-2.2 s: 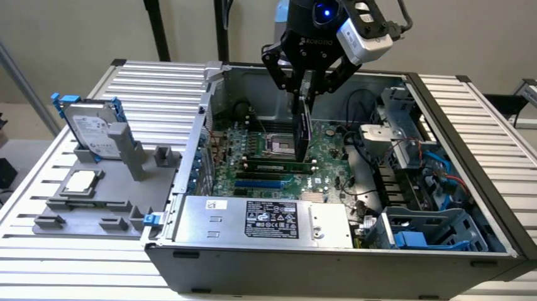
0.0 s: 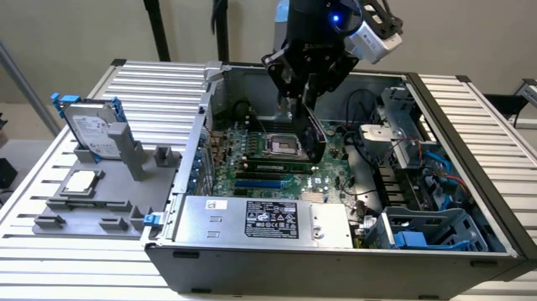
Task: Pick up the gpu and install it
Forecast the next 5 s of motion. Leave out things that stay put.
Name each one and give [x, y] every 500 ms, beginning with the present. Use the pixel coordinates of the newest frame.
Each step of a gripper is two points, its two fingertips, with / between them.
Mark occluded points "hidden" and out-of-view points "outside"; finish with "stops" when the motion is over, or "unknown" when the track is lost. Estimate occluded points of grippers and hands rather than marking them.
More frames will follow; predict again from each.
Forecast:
gripper: [307, 113]/[297, 115] [307, 114]/[297, 116] [307, 114]/[298, 117] [306, 115]/[298, 119] [306, 116]/[298, 120] [306, 117]/[299, 121] [306, 118]/[299, 123] [305, 119]/[300, 124] [305, 120]/[300, 126] stops

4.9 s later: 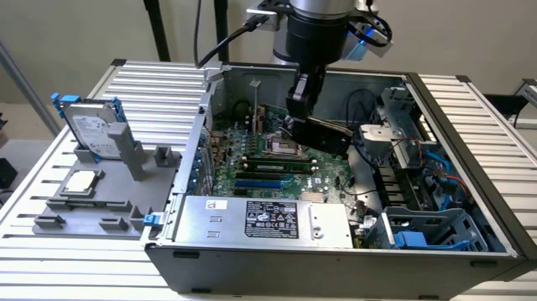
black graphics card: [304, 129] [303, 131] [301, 133] [299, 135] [295, 139] [290, 143] [285, 147] [278, 151] [271, 156] [266, 158] [262, 160]
gripper: [304, 123]/[301, 129] [303, 125]/[301, 131] [302, 128]/[301, 135] [299, 131]/[298, 137] [293, 134]/[292, 140] [290, 138]/[289, 145] [285, 142]/[284, 149] [276, 146]/[275, 154] [271, 150]/[270, 157] [266, 153]/[265, 160] [260, 155]/[259, 162]

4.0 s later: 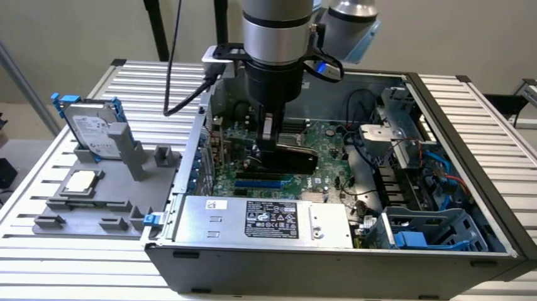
black graphics card: [271, 156] [266, 158] [262, 160] [258, 161] stops
gripper: [271, 150]/[270, 157] [266, 153]/[265, 160] [260, 155]/[259, 162] stops

